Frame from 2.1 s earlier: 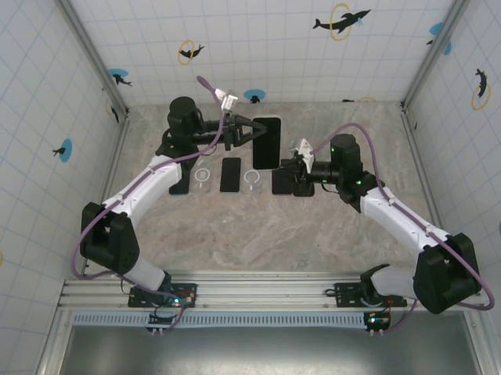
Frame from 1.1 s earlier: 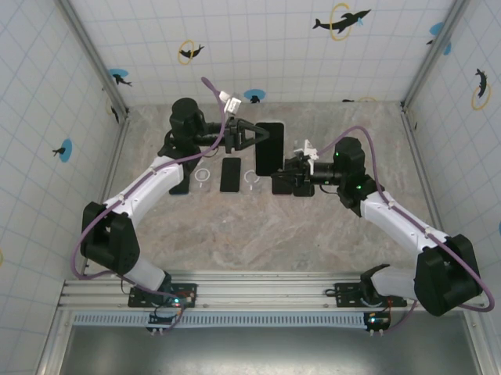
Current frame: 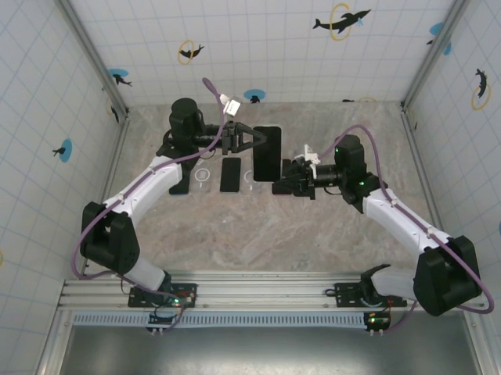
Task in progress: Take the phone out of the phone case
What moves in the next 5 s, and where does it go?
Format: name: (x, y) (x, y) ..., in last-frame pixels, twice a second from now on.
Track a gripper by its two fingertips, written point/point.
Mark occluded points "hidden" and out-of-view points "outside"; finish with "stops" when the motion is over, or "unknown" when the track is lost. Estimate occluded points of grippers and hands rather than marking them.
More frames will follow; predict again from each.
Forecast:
black smartphone: (267, 154) (265, 155) (264, 157) (263, 158) (263, 158) (264, 157) (265, 153) (266, 149) (270, 148) (275, 146) (275, 145)
clear phone case with white ring: (267, 153) (265, 155) (264, 157) (263, 158) (263, 158) (264, 157) (265, 154) (266, 150) (270, 149) (275, 147) (275, 147)
robot's left gripper: (267, 139)/(267, 140) (265, 142)/(265, 142) (264, 143)/(264, 144) (264, 144)/(264, 145) (264, 145)/(264, 145) (264, 139)/(265, 139) (261, 135)/(262, 134) (258, 138)/(260, 130) (251, 149)/(254, 137) (267, 165)/(269, 151) (268, 165)/(269, 152)
robot's right gripper: (275, 182)/(275, 176) (272, 185)/(273, 179) (271, 186)/(272, 182) (271, 184)/(272, 180) (266, 178)/(268, 171) (271, 167)/(273, 162) (277, 160)/(278, 160) (278, 157)/(278, 158) (286, 156)/(286, 157) stops

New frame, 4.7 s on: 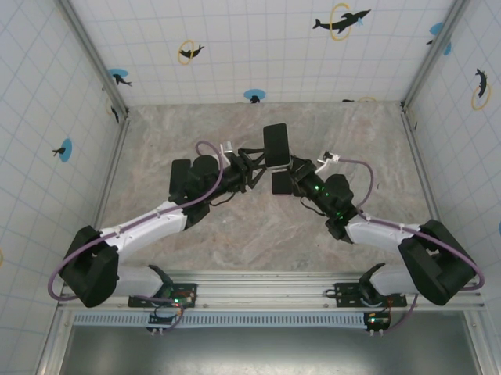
black smartphone: (276, 145) (275, 145) (272, 145) (279, 141) (290, 142) (319, 159) (332, 171) (331, 172) (333, 172) (333, 175) (333, 177)
clear phone case with white ring: (276, 147) (275, 148) (273, 148) (296, 145) (321, 145) (349, 156) (366, 159) (364, 160) (362, 165) (361, 171) (358, 172)
robot's left gripper: (266, 165)/(268, 152) (270, 164)/(271, 153) (274, 157)/(274, 155) (277, 152)/(277, 151) (291, 151)/(291, 150) (321, 170)/(321, 168) (332, 181)/(333, 180) (332, 183)/(332, 182) (334, 185)/(336, 181) (331, 193)/(337, 186) (329, 196)/(337, 187)
robot's right gripper: (284, 155)/(285, 156) (282, 156)/(283, 157) (279, 157)/(279, 158) (290, 155)/(290, 156) (326, 153)/(327, 154) (354, 161)/(356, 162) (369, 163)/(371, 164) (366, 165)/(368, 166) (366, 168)/(368, 169) (364, 175)/(366, 176) (362, 176)/(363, 177)

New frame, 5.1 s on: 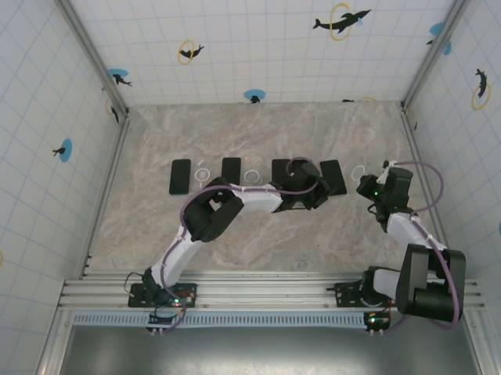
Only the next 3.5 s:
robot's left gripper: (328, 198)/(336, 190) (329, 194)/(337, 185) (326, 188)/(336, 179) (320, 185)/(330, 176) (309, 176)/(321, 168) (269, 164)/(290, 161) (199, 179)/(223, 181) (164, 204)/(189, 202)
robot's right gripper: (362, 177)/(363, 178) (361, 182)/(362, 183) (359, 179)/(361, 180) (356, 175)/(362, 178) (358, 171)/(369, 176) (338, 167)/(358, 166) (333, 187)/(358, 185) (348, 200)/(374, 205)

